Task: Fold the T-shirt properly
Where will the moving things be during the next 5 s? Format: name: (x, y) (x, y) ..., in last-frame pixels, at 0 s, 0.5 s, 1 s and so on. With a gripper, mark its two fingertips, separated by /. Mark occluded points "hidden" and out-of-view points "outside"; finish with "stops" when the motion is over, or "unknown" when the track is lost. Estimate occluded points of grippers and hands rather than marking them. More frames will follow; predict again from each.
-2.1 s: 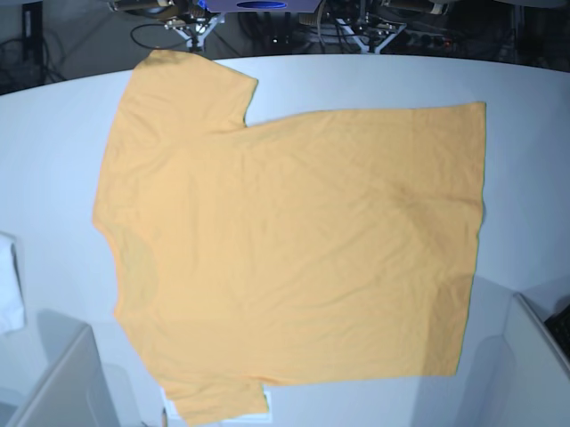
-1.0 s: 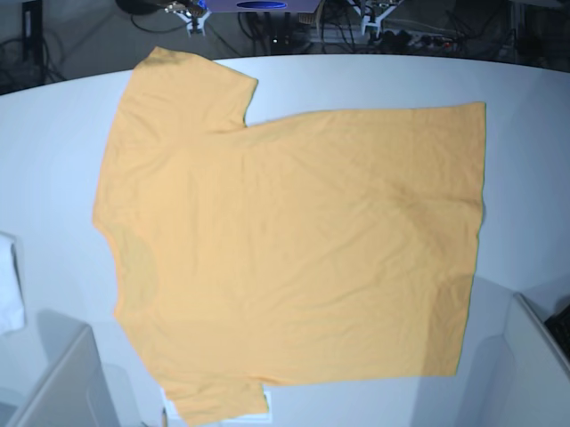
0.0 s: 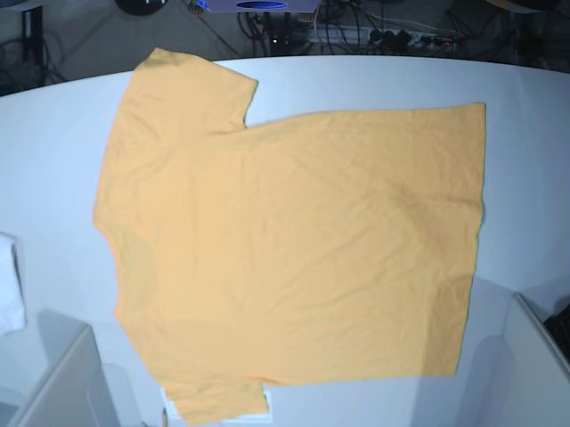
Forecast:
robot's left gripper: outside (423, 7)/(423, 7) (469, 44)/(469, 44) (511, 66)/(483, 78) (542, 85)/(518, 97) (540, 88)/(515, 98) (516, 91)/(493, 102) (487, 113)/(465, 123) (473, 124)/(464, 129) (466, 123)/(465, 123) (473, 108)/(473, 108)
robot's right gripper: outside (123, 36)/(123, 36) (141, 117)/(133, 115) (102, 149)/(81, 131) (114, 132)/(96, 112) (142, 129)/(124, 111) (146, 112)/(146, 112) (145, 112)/(145, 111) (145, 112)/(145, 111) (145, 112)/(145, 111) (142, 105)/(142, 104)

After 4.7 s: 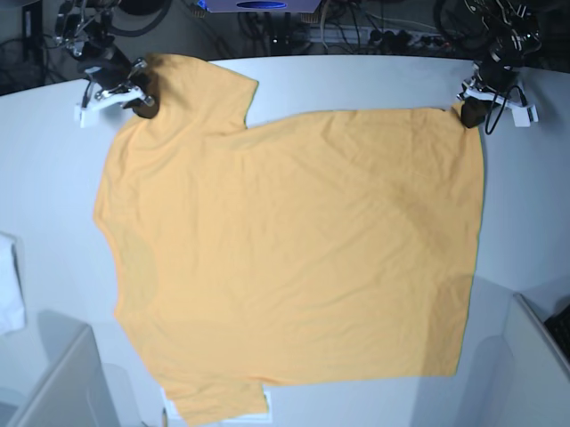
yellow T-shirt: (281, 241) (283, 224) (286, 218) (290, 223) (292, 240) (293, 257) (293, 260) (293, 264) stops
robot's left gripper: (468, 122)/(468, 122) (479, 102)/(478, 103) (490, 97)/(489, 97) (495, 122)/(494, 122) (500, 155)/(499, 156) (504, 182)/(504, 182) (503, 201)/(502, 201) (501, 197)/(500, 197) (483, 208)/(482, 208) (478, 219)/(477, 220) (484, 219)/(483, 219)
robot's right gripper: (145, 112)/(145, 111) (141, 95)/(141, 95) (137, 92)/(136, 91) (142, 130)/(142, 130) (139, 172)/(138, 171) (144, 205)/(143, 205) (146, 230)/(145, 229) (161, 248)/(161, 248) (162, 264)/(162, 264) (168, 257)/(167, 256) (165, 268)/(160, 264)

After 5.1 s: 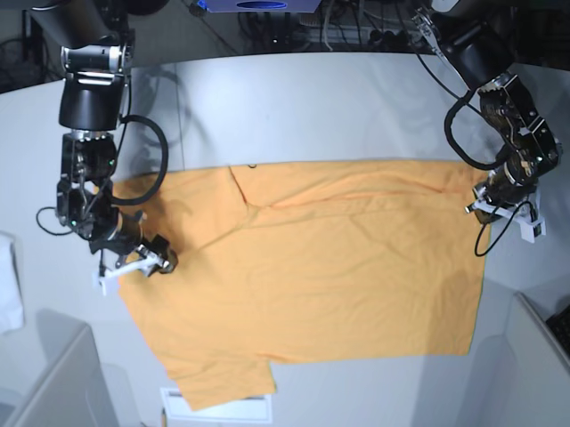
yellow T-shirt: (292, 267) (292, 267) (292, 267) (292, 267) (293, 267) (293, 267) (297, 262) (302, 278) (304, 260) (304, 211) (305, 186)
robot's left gripper: (490, 216)/(478, 222) (543, 197)/(510, 217) (508, 153)/(478, 171) (500, 173)/(474, 193) (499, 176)/(473, 195) (478, 185)/(465, 193) (473, 184)/(472, 184) (504, 221)/(503, 222) (518, 188)/(517, 189) (503, 122)/(502, 122) (500, 100)/(499, 100)
robot's right gripper: (167, 273)/(153, 262) (90, 254)/(83, 240) (124, 181)/(121, 166) (123, 202)/(121, 187) (102, 201)/(100, 180) (103, 206)/(100, 186) (109, 197)/(108, 195) (87, 232)/(87, 230) (93, 209)/(93, 207) (98, 124)/(98, 122) (97, 110)/(97, 108)

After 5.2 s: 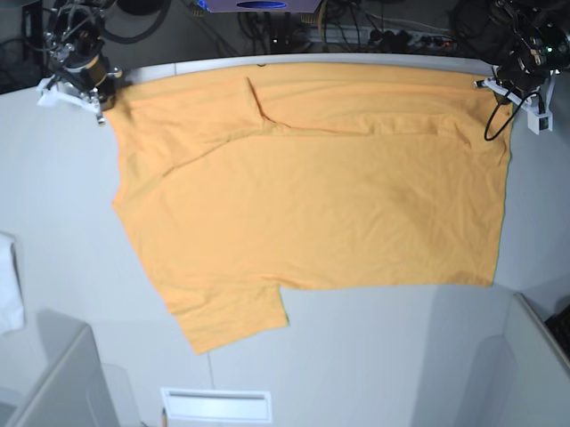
robot's left gripper: (500, 100)/(499, 100) (496, 94)/(495, 94) (530, 81)/(503, 91) (551, 148)/(528, 152) (517, 178)/(517, 178) (517, 168)/(516, 168) (520, 171)/(519, 171) (517, 180)/(516, 180) (542, 217)/(511, 223) (512, 270)/(481, 276) (505, 268)/(476, 280)
robot's right gripper: (97, 109)/(97, 108) (96, 104)/(96, 102) (90, 117)/(87, 100) (88, 213)/(82, 197) (103, 278)/(93, 264) (141, 300)/(122, 285) (173, 301)/(154, 291) (162, 289)/(156, 286) (165, 288)/(165, 288) stops

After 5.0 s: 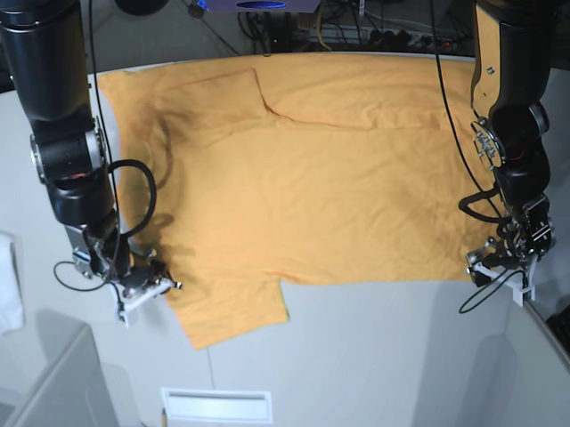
yellow T-shirt: (305, 179) (305, 179) (305, 179) (308, 182) (312, 186) (313, 183) (315, 175) (319, 167) (321, 157) (321, 148) (320, 139)
robot's left gripper: (504, 268)/(475, 280) (500, 270)/(469, 278) (485, 271)/(484, 271) (498, 286)/(497, 286) (498, 271)/(497, 272) (500, 266)/(498, 266) (514, 253)/(512, 253) (514, 242)/(512, 242) (524, 219)/(522, 219) (527, 200)/(525, 200) (525, 180)/(524, 180)
robot's right gripper: (162, 286)/(162, 286) (162, 285)/(162, 285) (160, 286)/(160, 286) (158, 291)/(158, 291) (163, 299)/(163, 299) (158, 300)/(157, 300) (152, 293)/(151, 293) (137, 268)/(137, 268) (144, 246)/(144, 246) (144, 236)/(144, 235) (128, 210)/(128, 209)

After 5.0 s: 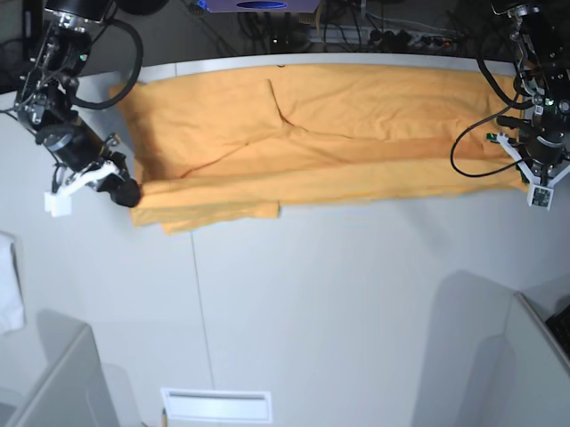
yellow T-shirt: (320, 139) (320, 134) (321, 130) (321, 127) (321, 125) (322, 125) (323, 138) (316, 186) (314, 197) stops
robot's left gripper: (525, 180)/(524, 180) (529, 155)/(528, 154) (523, 130)/(522, 130) (520, 121)/(518, 120) (556, 123)/(521, 117) (522, 123)/(522, 123) (501, 122)/(501, 122) (491, 178)/(491, 178) (527, 218)/(527, 218) (567, 185)/(542, 196) (530, 186)/(497, 197)
robot's right gripper: (128, 210)/(128, 209) (135, 180)/(134, 180) (136, 156)/(136, 156) (137, 133)/(137, 133) (134, 136)/(122, 131) (171, 151)/(171, 151) (170, 139)/(170, 139) (158, 200)/(158, 200) (154, 224)/(154, 224) (154, 155)/(153, 155) (165, 150)/(164, 150)

